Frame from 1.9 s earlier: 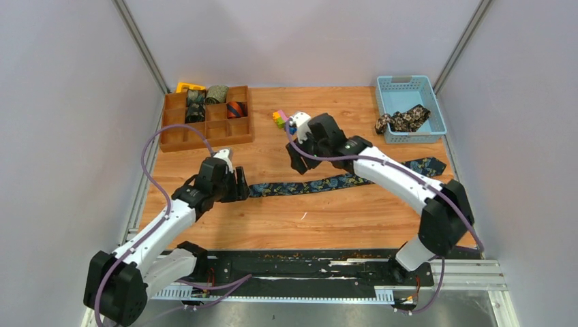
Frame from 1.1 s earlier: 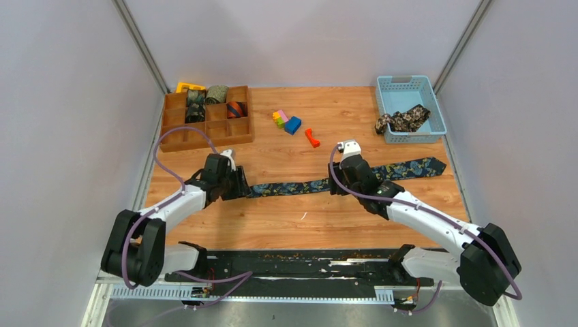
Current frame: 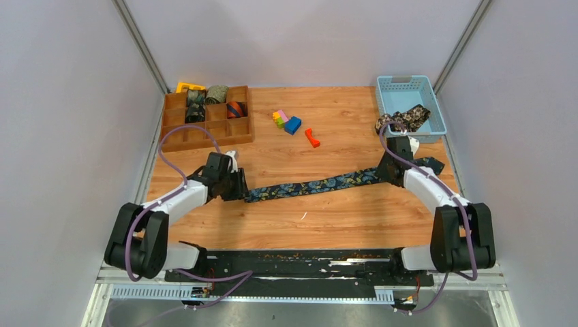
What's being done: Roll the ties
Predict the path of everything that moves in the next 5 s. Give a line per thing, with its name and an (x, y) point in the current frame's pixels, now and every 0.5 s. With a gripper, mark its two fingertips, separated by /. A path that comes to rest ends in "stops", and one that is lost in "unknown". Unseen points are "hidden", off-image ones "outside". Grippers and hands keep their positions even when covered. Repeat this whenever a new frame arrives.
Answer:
robot's left gripper: (241, 197)/(250, 195) (239, 180)/(251, 178) (270, 171)/(279, 172) (278, 178)/(285, 179) (281, 182)/(287, 183) (281, 188)/(286, 190) (270, 183)/(283, 187) (240, 177)/(263, 177) (238, 201)/(248, 196) (242, 204)/(248, 201) (245, 203)/(249, 201)
robot's right gripper: (380, 174)/(390, 179) (390, 174)/(398, 178) (391, 171)/(400, 176) (340, 180)/(349, 180) (316, 194)/(324, 194) (315, 193)/(322, 193) (314, 196)/(321, 196) (317, 189)/(324, 187) stops

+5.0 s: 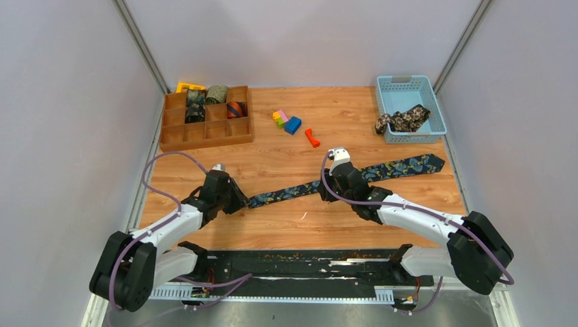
blue floral tie: (346, 180) (347, 180) (344, 181) (342, 181) (340, 181) (339, 181) (338, 182) stops
robot's right gripper: (318, 188)/(324, 187) (318, 188)/(324, 187) (315, 190)/(320, 189) (268, 185)/(271, 184) (251, 197)/(254, 197) (248, 210)/(250, 209) (252, 197)/(254, 197) (256, 198)/(258, 198) (254, 202)/(255, 202) (251, 205)/(253, 204) (248, 207)/(250, 206)

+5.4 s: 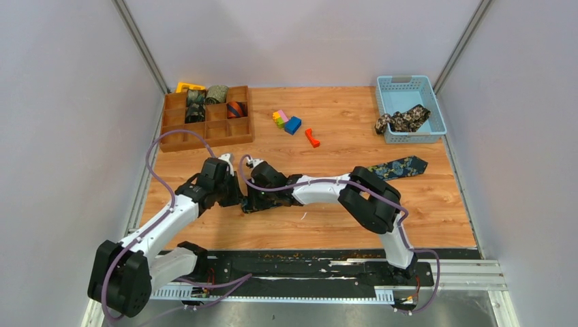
robot's left gripper: (244, 199)/(244, 199) (247, 199)/(247, 199) (250, 198)/(250, 198) (251, 196)/(257, 194) (256, 199)/(256, 199) (256, 199)/(256, 199) (256, 200)/(256, 200) (251, 200)/(251, 200) (252, 202)/(252, 202) (249, 201)/(252, 201) (242, 198)/(251, 197)
robot's right gripper: (247, 207)/(249, 207) (251, 207)/(253, 206) (259, 201)/(260, 200) (263, 201)/(265, 201) (261, 201)/(265, 200) (257, 200)/(261, 199) stops

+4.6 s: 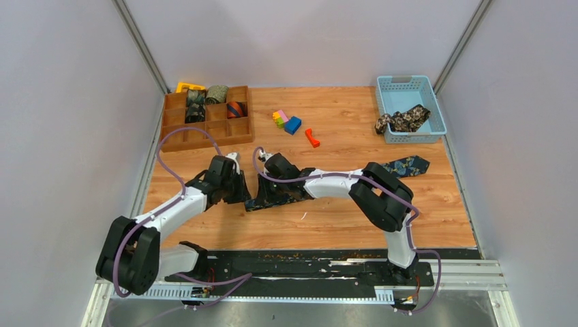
blue floral tie: (338, 184) (338, 184) (336, 184) (336, 184) (336, 184) (334, 185) (330, 186) (326, 186) (324, 187) stops
robot's left gripper: (246, 198)/(250, 198) (240, 202)/(251, 201) (241, 209)/(249, 206) (244, 205)/(248, 202) (247, 204)/(247, 204) (242, 204)/(242, 204) stops
robot's right gripper: (257, 202)/(259, 202) (258, 203)/(259, 202) (256, 202)/(258, 202) (256, 202)/(258, 202) (256, 202)/(258, 202) (256, 200)/(261, 198) (247, 198)/(249, 198) (245, 202)/(247, 202) (242, 204)/(243, 203) stops

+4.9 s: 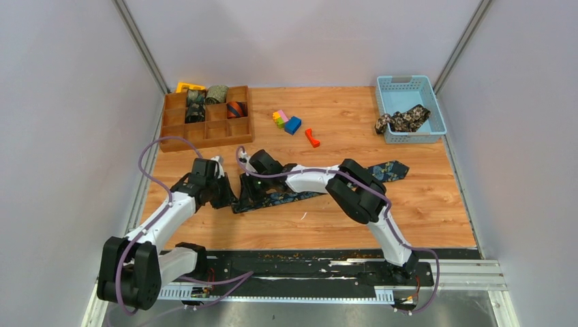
robot's left gripper: (238, 202)/(238, 202) (242, 202)/(242, 202) (243, 201)/(249, 199) (247, 199)/(247, 199) (247, 198)/(247, 198) (247, 199)/(247, 199) (242, 200)/(242, 200) (244, 200)/(244, 200) (244, 200)/(244, 200) (229, 197)/(249, 192) (230, 206)/(242, 200)
robot's right gripper: (239, 206)/(240, 206) (246, 203)/(247, 203) (249, 199)/(250, 199) stops

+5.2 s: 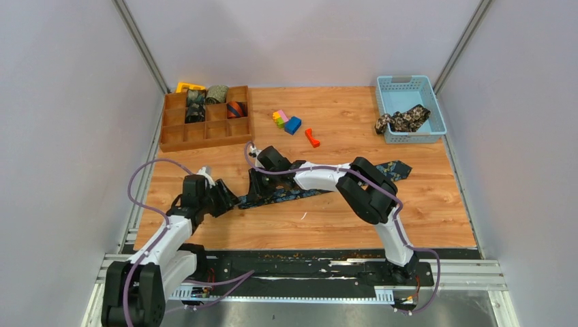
blue floral tie: (325, 187) (325, 187) (324, 187) (319, 188) stops
robot's left gripper: (232, 206)/(241, 200) (238, 203)/(241, 199) (240, 201)/(240, 201) (233, 202)/(233, 202) (233, 202)/(233, 202) (233, 202)/(233, 202) (233, 201)/(233, 201) (233, 199)/(233, 199) (237, 201)/(237, 201) (242, 200)/(242, 200) (246, 200)/(247, 200)
robot's right gripper: (249, 200)/(252, 199) (249, 200)/(251, 199) (248, 199)/(252, 198) (248, 195)/(256, 192) (248, 196)/(251, 195) (245, 201)/(247, 201) (240, 204)/(241, 204) (236, 204)/(237, 204) (238, 207)/(239, 207) (246, 205)/(247, 204) (255, 198)/(256, 197)

